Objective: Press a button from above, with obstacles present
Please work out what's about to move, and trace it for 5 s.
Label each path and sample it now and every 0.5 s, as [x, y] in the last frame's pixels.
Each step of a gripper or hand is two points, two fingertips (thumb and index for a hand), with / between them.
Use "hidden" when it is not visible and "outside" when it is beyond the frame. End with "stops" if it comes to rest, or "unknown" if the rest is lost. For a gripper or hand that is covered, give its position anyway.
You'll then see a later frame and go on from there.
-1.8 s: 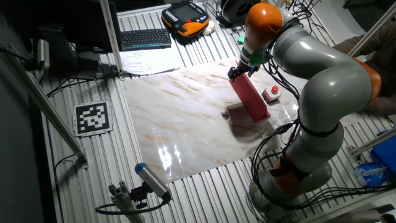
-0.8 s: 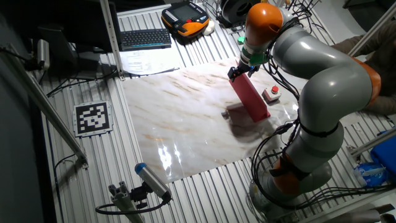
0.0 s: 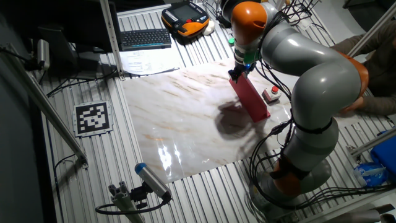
human hand on the right: [341, 110]/[336, 113] [342, 108]/[337, 111] [344, 107]/[338, 110] outside [353, 104]/[346, 107] outside outside outside outside [345, 109]/[339, 111] [344, 109]/[339, 112]
gripper: [235, 81]/[244, 76] [238, 80]/[241, 78] [239, 79]/[239, 79] [239, 79]/[239, 79] [239, 79]/[239, 79] [245, 73]/[245, 73] [255, 76]/[255, 76] [258, 75]/[258, 75] [258, 75]/[258, 75] [261, 74]/[261, 74] [268, 77]/[268, 77]

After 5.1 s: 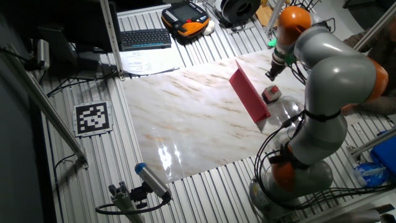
human hand on the right: [344, 109]/[339, 113] [288, 98]/[283, 90] [281, 96]/[277, 88] [275, 95]/[274, 86] [274, 94]/[273, 85] [274, 94]/[273, 85] [274, 94]/[273, 85] [275, 95]/[273, 85] [289, 92]/[286, 83] outside [312, 89]/[308, 84]
gripper: [271, 79]/[271, 79] [277, 82]/[277, 82] [271, 84]/[271, 84] [267, 80]/[267, 80] [267, 82]/[267, 82] [266, 81]/[266, 81] [262, 76]/[262, 76] [259, 77]/[259, 77] [259, 73]/[259, 73] [259, 73]/[259, 73] [251, 76]/[251, 76]

